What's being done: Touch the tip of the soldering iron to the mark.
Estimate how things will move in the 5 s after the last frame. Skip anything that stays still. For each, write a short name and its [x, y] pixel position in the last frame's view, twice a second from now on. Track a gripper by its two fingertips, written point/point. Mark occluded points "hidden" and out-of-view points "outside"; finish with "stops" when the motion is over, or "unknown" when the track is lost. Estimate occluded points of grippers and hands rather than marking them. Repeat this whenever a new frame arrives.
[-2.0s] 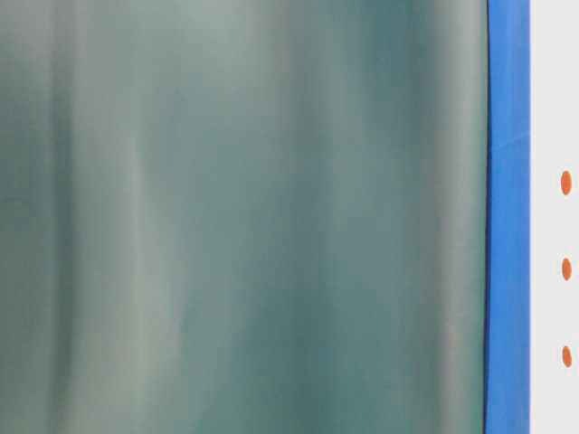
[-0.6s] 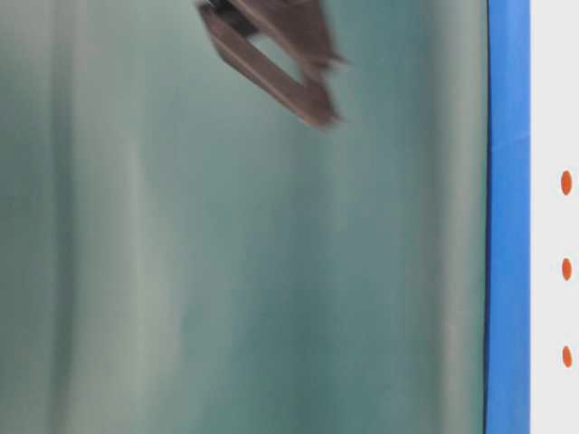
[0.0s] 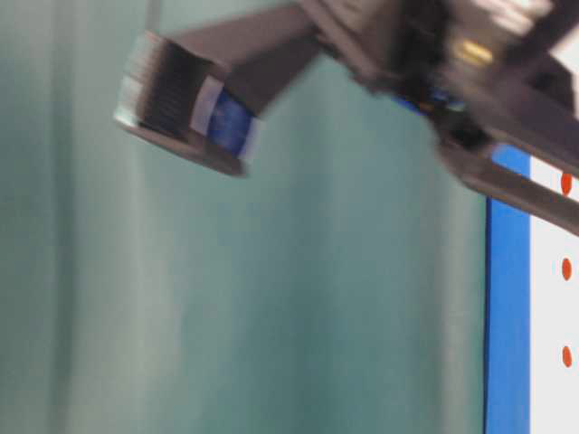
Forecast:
red-handled soldering iron: hidden hidden hidden hidden hidden [351, 217] [361, 217] [378, 221] [348, 220] [357, 209] [391, 189]
black robot gripper: [577, 212]/[577, 253] outside outside outside [577, 276]/[577, 280] [429, 189]/[419, 213] [398, 177]/[387, 200] [404, 191]/[393, 205] [370, 200]/[361, 210] [378, 188]/[369, 199] [408, 164]/[399, 178]

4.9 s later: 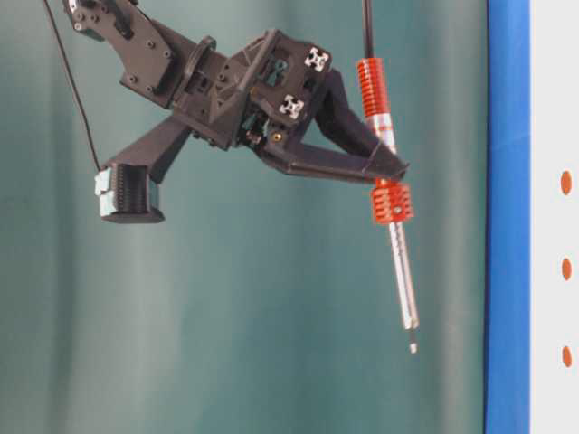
red-handled soldering iron: [390, 192] [396, 176] [397, 177] [398, 177] [443, 181] [497, 194] [520, 206] [522, 206] [523, 205] [523, 205] [486, 206]
black robot gripper: [407, 167]/[398, 181] [413, 153]/[404, 166] [414, 153]/[406, 166] [415, 153]/[407, 166] [461, 158]/[453, 170] [515, 169]/[507, 181] [539, 181]/[530, 192] [540, 180]/[532, 192] [541, 180]/[533, 192] [541, 180]/[533, 192] [504, 181]/[497, 192]

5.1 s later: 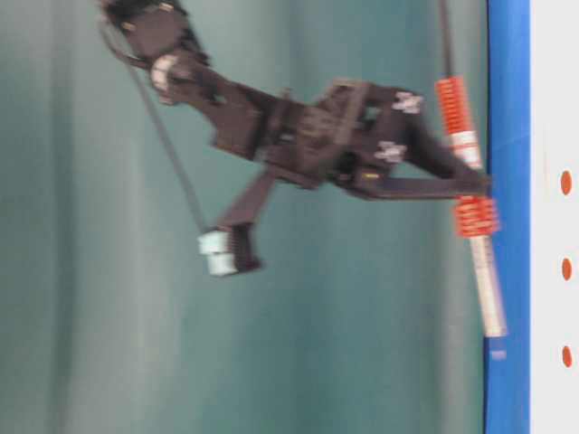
red-handled soldering iron: [473, 206] [375, 195] [385, 138] [388, 99] [388, 99] [404, 99] [467, 111] [511, 117] [520, 118] stops
black robot gripper: [491, 181]/[484, 192] [393, 171]/[385, 183] [400, 114]/[393, 125] [403, 72]/[395, 87] [403, 72]/[395, 87] [419, 73]/[411, 87] [482, 84]/[475, 97] [528, 88]/[520, 102] [538, 88]/[530, 101] stops

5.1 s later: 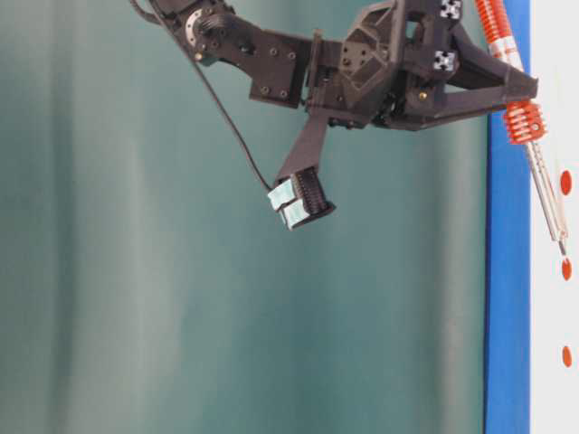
red-handled soldering iron: [520, 113] [410, 125] [388, 117] [389, 75] [392, 26] [397, 23] [402, 20] [412, 23] [463, 31] [513, 35] [523, 35]
black robot gripper: [538, 82]/[531, 97] [425, 97]/[417, 110] [403, 89]/[396, 104] [404, 48]/[397, 62] [406, 0]/[399, 12] [412, 0]/[405, 8] [416, 0]/[409, 6] [426, 0]/[419, 8] [475, 1]/[469, 15] [528, 4]/[522, 18] [539, 4]/[533, 17]

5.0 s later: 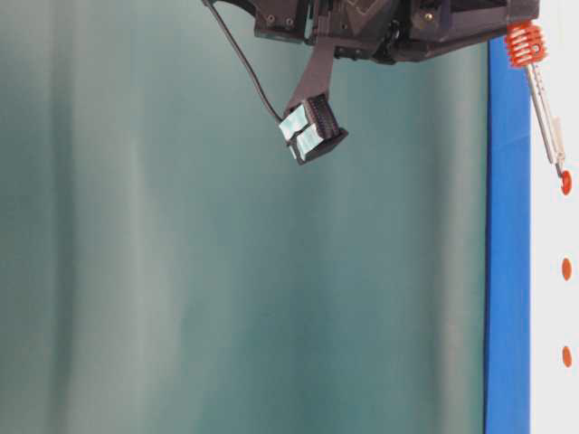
red-handled soldering iron: [523, 35] [523, 35] [523, 31] [414, 27] [379, 19] [382, 3] [422, 0] [452, 39] [457, 137] [504, 247] hidden
black robot gripper: [539, 4]/[533, 17] [539, 4]/[533, 17] [539, 0]/[533, 12] [430, 0]/[423, 12] [397, 0]/[389, 5] outside outside outside [498, 116]/[483, 136] [547, 210]/[532, 230] outside

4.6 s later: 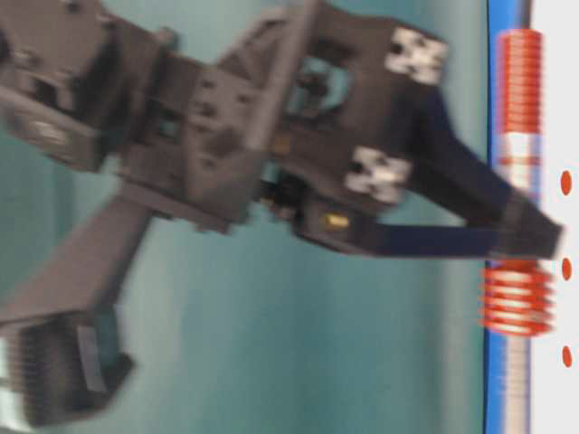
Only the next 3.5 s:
black robot gripper: [561, 237]/[546, 256] outside outside outside outside [549, 205]/[534, 220] [473, 173]/[454, 184] [397, 141]/[373, 149]

